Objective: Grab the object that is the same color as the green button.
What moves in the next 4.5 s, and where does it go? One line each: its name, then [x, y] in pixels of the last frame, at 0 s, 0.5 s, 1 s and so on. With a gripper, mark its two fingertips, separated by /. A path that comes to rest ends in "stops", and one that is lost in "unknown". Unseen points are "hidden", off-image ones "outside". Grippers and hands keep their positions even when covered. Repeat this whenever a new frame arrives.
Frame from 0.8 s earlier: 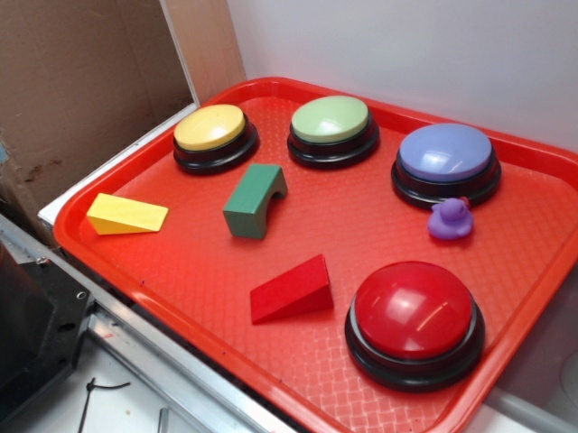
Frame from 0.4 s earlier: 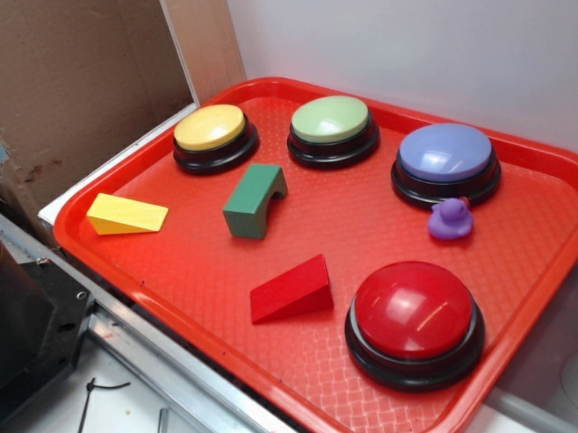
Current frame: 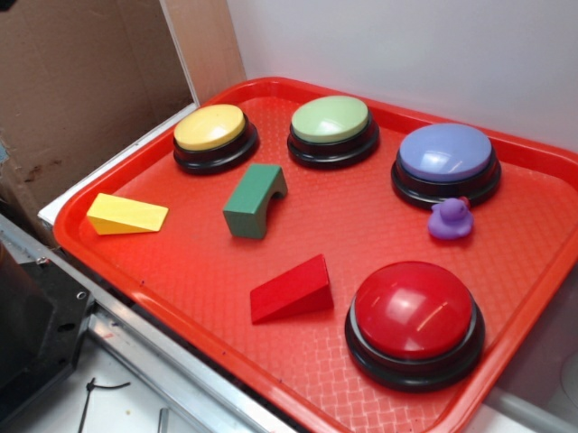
green arch block: [255, 199] [255, 199] [255, 199] [255, 199] [255, 199] [258, 201] [261, 202] [261, 201] [261, 201] [243, 186]
robot's right gripper: outside outside outside outside [197, 60]/[263, 59] [192, 173]/[250, 188] [225, 166]/[278, 181] [251, 148]/[302, 156] [259, 192]/[306, 201] [240, 189]/[282, 205]

